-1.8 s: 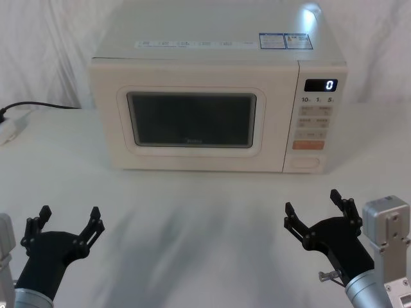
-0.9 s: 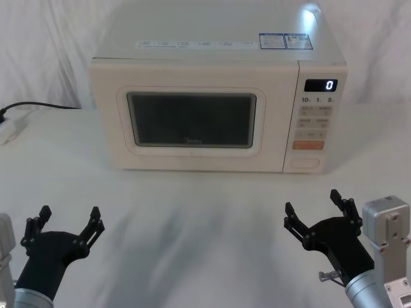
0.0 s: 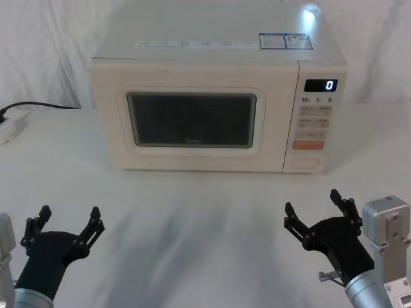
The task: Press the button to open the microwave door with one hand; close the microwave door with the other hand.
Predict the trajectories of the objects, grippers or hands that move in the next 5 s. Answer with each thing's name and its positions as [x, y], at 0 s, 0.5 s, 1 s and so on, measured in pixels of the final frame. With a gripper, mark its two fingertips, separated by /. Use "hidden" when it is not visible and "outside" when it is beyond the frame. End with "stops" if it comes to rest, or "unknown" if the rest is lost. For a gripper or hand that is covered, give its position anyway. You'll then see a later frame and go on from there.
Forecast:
robot's right gripper: [290, 199]/[334, 188] [296, 196]/[328, 189] [306, 195]/[319, 192] [313, 196]/[315, 195] [316, 192]/[317, 192] [315, 179]/[316, 178] [316, 168]/[317, 168] [312, 165]/[313, 165] [301, 165]/[302, 165] [301, 164]/[302, 163] [303, 161]/[304, 160]

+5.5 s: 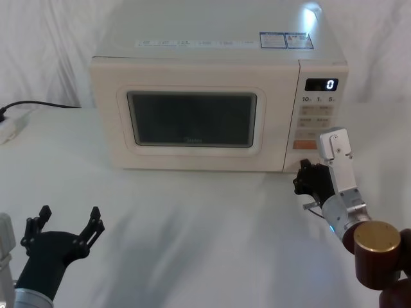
microwave door: [195, 114] [195, 114] [195, 114] [194, 114] [188, 134] [176, 157] [143, 181] [132, 187] stops
robot's right gripper: [304, 158]/[305, 158] [307, 159]/[308, 159] [307, 158]/[308, 157] [305, 156]/[306, 155] [303, 154]/[304, 154] [302, 154]/[303, 154] [307, 155]/[308, 155] [309, 160]/[311, 159] [324, 166]/[326, 166] [353, 169]/[367, 167] [362, 172]/[395, 168]

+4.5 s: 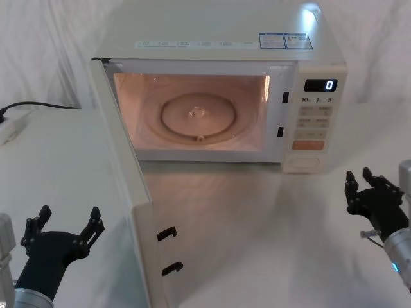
robot's left gripper: [45, 204]/[91, 204] [45, 204]/[91, 204] [45, 204]/[91, 204] [45, 204]/[91, 204] [45, 204]/[91, 204] [45, 204]/[91, 204] [45, 204]/[91, 204] [45, 204]/[91, 204] [47, 204]/[90, 204] [57, 204]/[79, 204] [66, 206]/[68, 206]
robot's right gripper: [353, 169]/[367, 167] [362, 172]/[395, 168] [360, 175]/[403, 170] stops

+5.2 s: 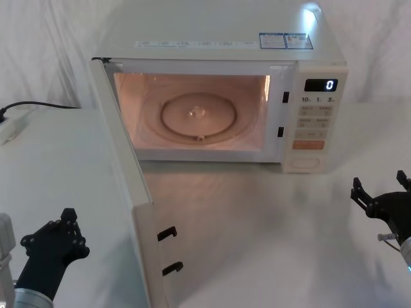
microwave door: [132, 187] [132, 187] [132, 187] [132, 187] [132, 187] [139, 183] [158, 172] [175, 160] [186, 149] [193, 137] [195, 130]
robot's left gripper: [66, 207]/[67, 207] [62, 204]/[63, 204] [39, 202]/[40, 202] [48, 201]/[49, 201] [81, 167]/[82, 168] [116, 147]/[117, 148] [143, 136]/[144, 136] [166, 120]/[167, 121] [179, 110]/[180, 110] [185, 101]/[187, 101] [195, 96]/[196, 96]

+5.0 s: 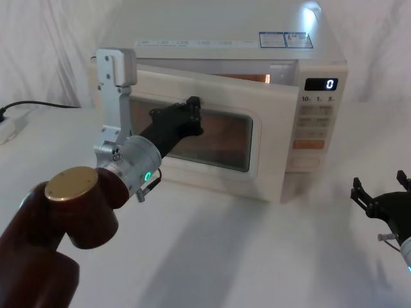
microwave door: [195, 130] [196, 124] [196, 120] [196, 116] stops
robot's left gripper: [195, 96]/[196, 96] [194, 87]/[195, 87] [192, 84]/[193, 84] [195, 80]/[196, 80] [195, 80]/[196, 80] [194, 84]/[195, 84] [185, 88]/[186, 88] [152, 96]/[164, 98] [112, 114]/[145, 122] [82, 142]/[125, 149] [61, 174]/[103, 177]

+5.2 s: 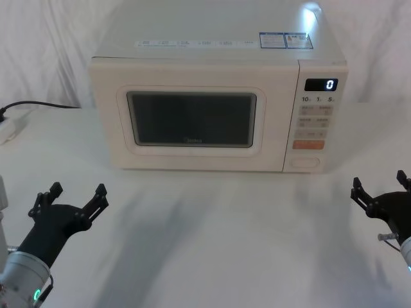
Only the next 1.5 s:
robot's left gripper: [57, 181]/[98, 182] [60, 190]/[100, 188] stops

